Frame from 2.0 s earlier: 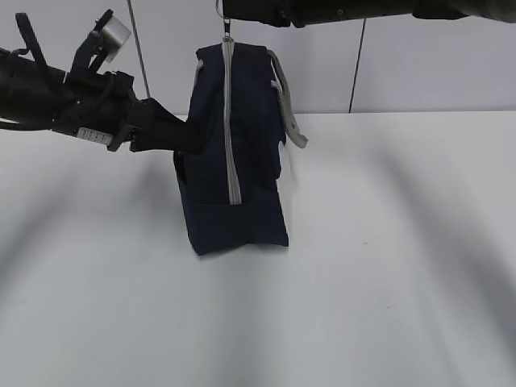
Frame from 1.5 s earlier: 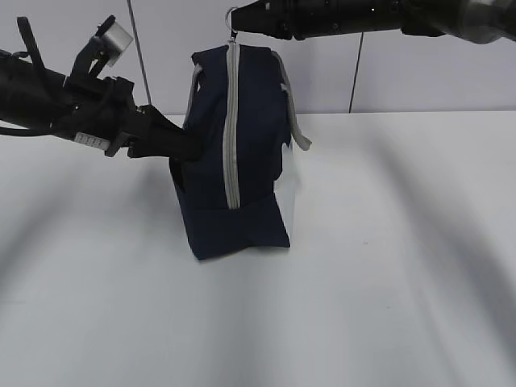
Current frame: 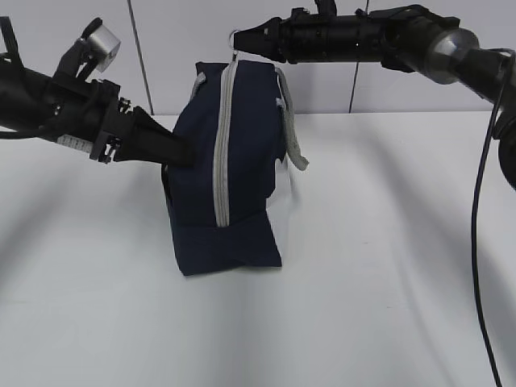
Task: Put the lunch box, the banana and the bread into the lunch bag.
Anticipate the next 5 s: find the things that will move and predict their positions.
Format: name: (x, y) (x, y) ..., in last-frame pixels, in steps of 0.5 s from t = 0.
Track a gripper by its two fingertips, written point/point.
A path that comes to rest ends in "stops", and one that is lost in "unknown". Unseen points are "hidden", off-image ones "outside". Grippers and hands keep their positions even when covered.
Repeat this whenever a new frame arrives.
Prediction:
navy and white lunch bag: (227, 167) (216, 160) (210, 163) (206, 164) stops
robot's left gripper: (190, 160)/(196, 160) (180, 93)/(195, 73) (174, 69)/(186, 44) (147, 145)/(168, 126) (80, 97)/(103, 73) (126, 38)/(147, 19) (175, 56)/(194, 43) (195, 68)/(208, 59) (205, 69)/(208, 67) (207, 71)/(208, 71) (211, 64)/(211, 64)
robot's right gripper: (235, 43)/(235, 43) (233, 50)/(233, 50) (233, 50)/(233, 50) (233, 50)/(233, 50) (234, 50)/(234, 50) (234, 50)/(234, 50) (235, 53)/(235, 53) (235, 54)/(235, 54) (235, 54)/(235, 54) (242, 49)/(242, 49) (250, 49)/(250, 49)

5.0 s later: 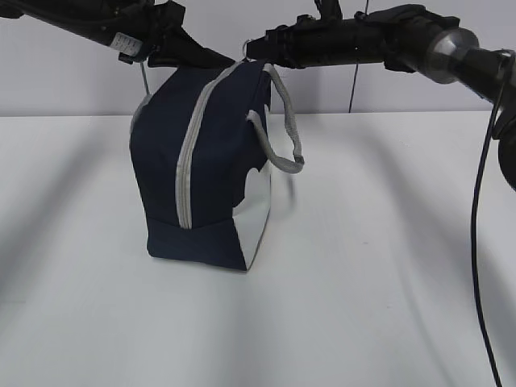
robot's left gripper: (211, 64)/(212, 64) (213, 65)/(214, 65) (214, 67)/(214, 67) (213, 68)/(214, 67) (207, 70)/(224, 58) (185, 52)/(208, 39) (137, 62)/(166, 54) (100, 49)/(132, 42) (51, 99)/(86, 92) outside outside
robot's right gripper: (251, 51)/(251, 51) (252, 77)/(252, 77) (252, 93)/(252, 93) (252, 95)/(252, 95) (256, 95)/(273, 99) (249, 52)/(268, 56) (236, 12)/(254, 20) (251, 8)/(273, 22) (297, 25)/(327, 37) (281, 70)/(321, 75) (300, 118)/(343, 115)

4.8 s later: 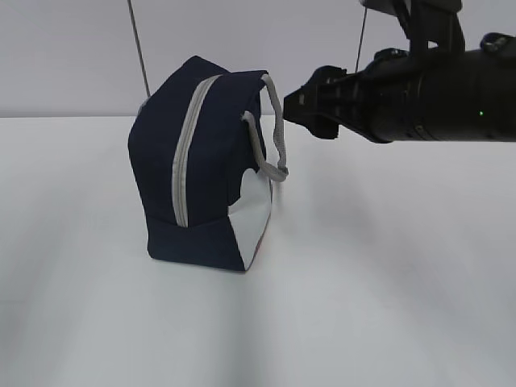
robot's right gripper: (285, 111)/(327, 110) (327, 118)/(371, 113) (366, 141)/(411, 132) (399, 185)/(446, 166) (475, 210)/outside outside outside stops

